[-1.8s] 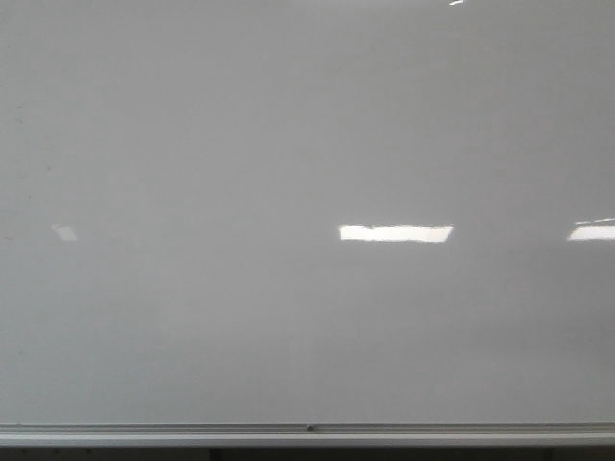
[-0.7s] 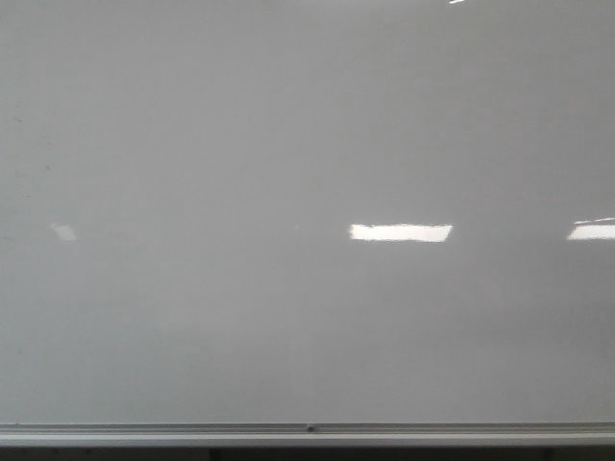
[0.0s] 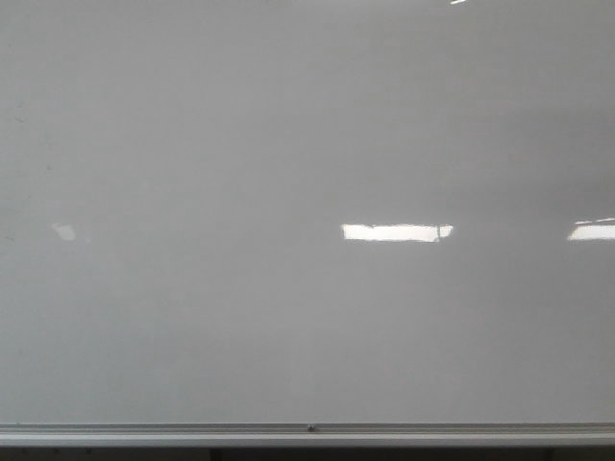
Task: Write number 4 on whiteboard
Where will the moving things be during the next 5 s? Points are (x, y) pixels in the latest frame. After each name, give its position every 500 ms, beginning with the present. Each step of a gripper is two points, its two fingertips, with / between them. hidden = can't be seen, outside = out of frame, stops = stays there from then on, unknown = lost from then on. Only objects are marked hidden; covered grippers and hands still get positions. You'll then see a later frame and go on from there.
black whiteboard marker wrapped in tape: hidden hidden hidden hidden hidden hidden hidden (122, 180) (203, 173) (204, 171) (217, 155)
robot's left gripper: outside outside outside outside outside outside outside (109, 220)/(115, 227) (154, 225)/(152, 230) (153, 231)/(148, 235) (169, 220)/(164, 223)
robot's right gripper: outside outside outside outside outside outside outside outside outside outside/(496, 12) (328, 22)/(359, 85)

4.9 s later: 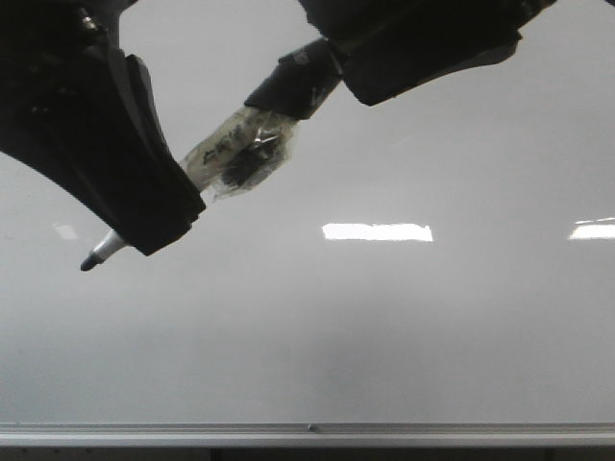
black whiteboard marker wrapped in tape: (216, 156) (218, 155) (222, 154) (421, 76) (613, 0) (605, 0) (595, 0) (595, 8) (606, 25) (612, 34) (598, 16)
robot's left gripper: (168, 220)/(163, 224) (171, 218)/(166, 222) (173, 217)/(168, 221) (203, 187)/(196, 208) (204, 191)/(204, 193) (204, 191)/(204, 191) stops
robot's right gripper: (342, 15)/(372, 81) (275, 85)/(308, 132) (285, 98)/(296, 117) (476, 96)/(485, 108) outside outside outside (612, 5)/outside outside outside outside

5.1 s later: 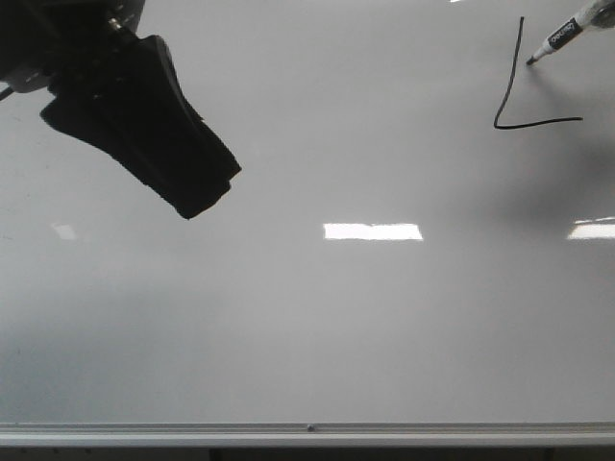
black whiteboard marker wrapped in tape: (596, 12) (601, 43) (587, 69) (490, 78) (394, 86) (317, 93) hidden hidden hidden hidden hidden
robot's left gripper: (206, 188)/(206, 188) (207, 188)/(207, 188) (220, 175)/(221, 178) (288, 132)/(290, 146) (296, 131)/(298, 142) (294, 137)/(295, 141) (162, 134)/(168, 136) outside outside outside outside
robot's right gripper: outside outside outside (429, 77)/(438, 85) (374, 16)/(384, 34) (369, 11)/(380, 30) outside outside stops

